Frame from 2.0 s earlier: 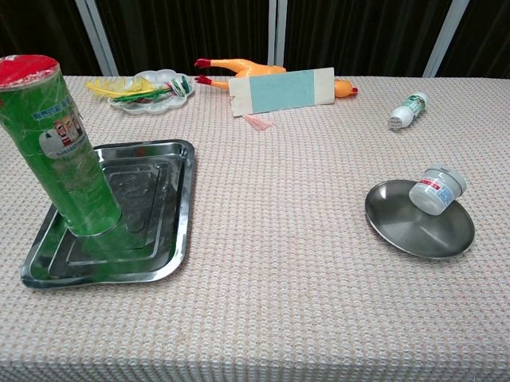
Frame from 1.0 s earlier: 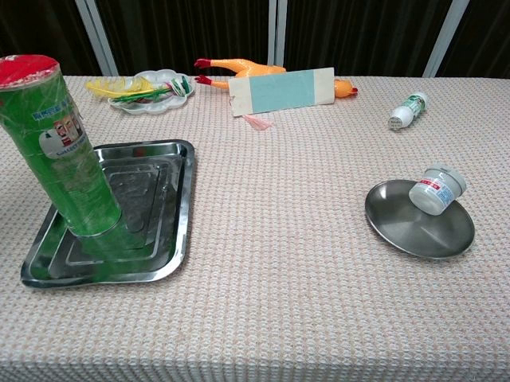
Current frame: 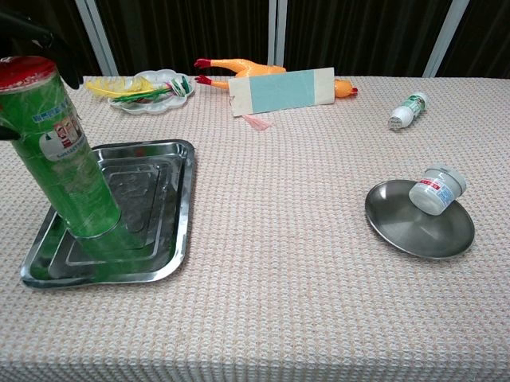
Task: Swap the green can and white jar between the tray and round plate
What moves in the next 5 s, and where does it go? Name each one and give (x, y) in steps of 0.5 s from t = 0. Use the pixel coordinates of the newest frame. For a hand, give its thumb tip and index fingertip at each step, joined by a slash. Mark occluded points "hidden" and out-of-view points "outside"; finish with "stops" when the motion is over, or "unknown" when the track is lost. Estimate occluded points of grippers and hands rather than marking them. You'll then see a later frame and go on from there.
green can with red lid: (58, 150) (70, 131) (171, 80) (256, 89) (267, 99) stops
left robot hand: (20, 135)/(77, 88) (45, 112)/(72, 48) (163, 54)/(195, 20) (260, 64)/(275, 16) (263, 70)/(302, 20) (234, 61)/(261, 0) (86, 67)/(97, 0) (14, 78)/(54, 6) (2, 93)/(43, 24) (0, 95)/(38, 32) (0, 99)/(41, 38)
right robot hand: outside outside outside outside outside outside (506, 214)/(478, 124) (454, 214)/(432, 127) (430, 222)/(405, 141) (420, 215)/(398, 154) (423, 206)/(406, 168)

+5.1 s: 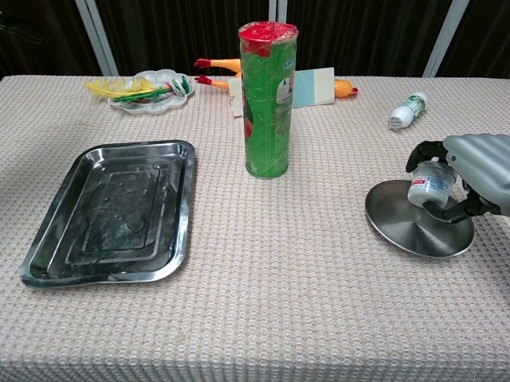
green can with red lid: (268, 99) (268, 99) (268, 99) (268, 99) (268, 99) (268, 99) (268, 99) (268, 99) (302, 79) (359, 46) (457, 96)
small white jar: (432, 185) (420, 172) (330, 191) (278, 216) (273, 219) stops
left robot hand: (0, 99)/(41, 40) (0, 97)/(36, 36) (0, 92)/(8, 20) outside outside outside outside outside outside outside (0, 147)/(22, 75)
right robot hand: (424, 205)/(407, 170) (412, 192)/(398, 161) (326, 215)/(305, 184) (277, 239)/(254, 211) (272, 226)/(222, 138) (280, 24)/(255, 0) (283, 64)/(258, 0) (274, 75)/(255, 19) (316, 48)/(295, 16) (390, 0)/(363, 0) (496, 67)/(450, 0)

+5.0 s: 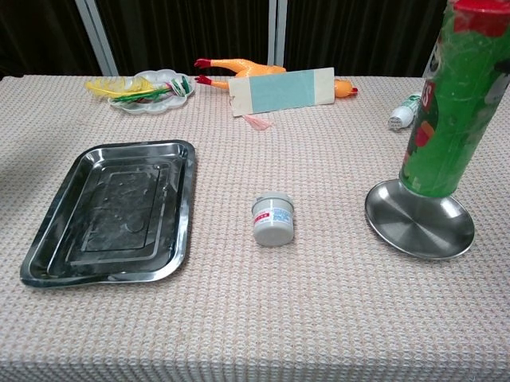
green can with red lid: (457, 96) (453, 145) (455, 150) (464, 152) stops
small white jar: (273, 219) (273, 219) (273, 219) (273, 219) (273, 219) (273, 219) (273, 219) (273, 219) (272, 219) (270, 215) (248, 190)
left robot hand: (0, 147)/(22, 75) (0, 151)/(31, 77) (0, 150)/(30, 72) (6, 161)/(47, 83) (57, 202)/(122, 119) (189, 239)/(264, 154) (240, 250)/(309, 174) (260, 255)/(316, 195) (273, 252)/(313, 215) (279, 239)/(306, 218) (260, 214)/(284, 194)
right robot hand: (496, 67)/(450, 0) (481, 123)/(436, 55) (481, 132)/(426, 45) outside outside outside outside outside outside outside outside

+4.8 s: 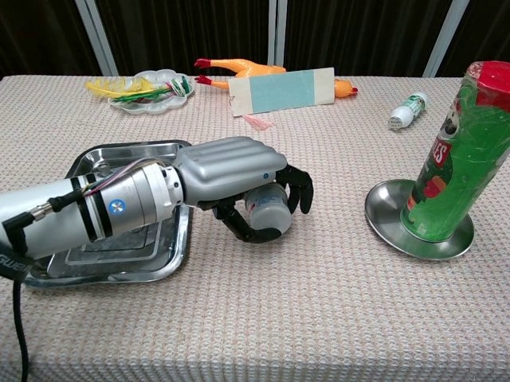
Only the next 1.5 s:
small white jar: (268, 209) (218, 162) (115, 146) (149, 175)
left robot hand: (280, 233)/(305, 213) (230, 185)/(253, 166) (130, 166)/(149, 146) (147, 185)/(174, 158)

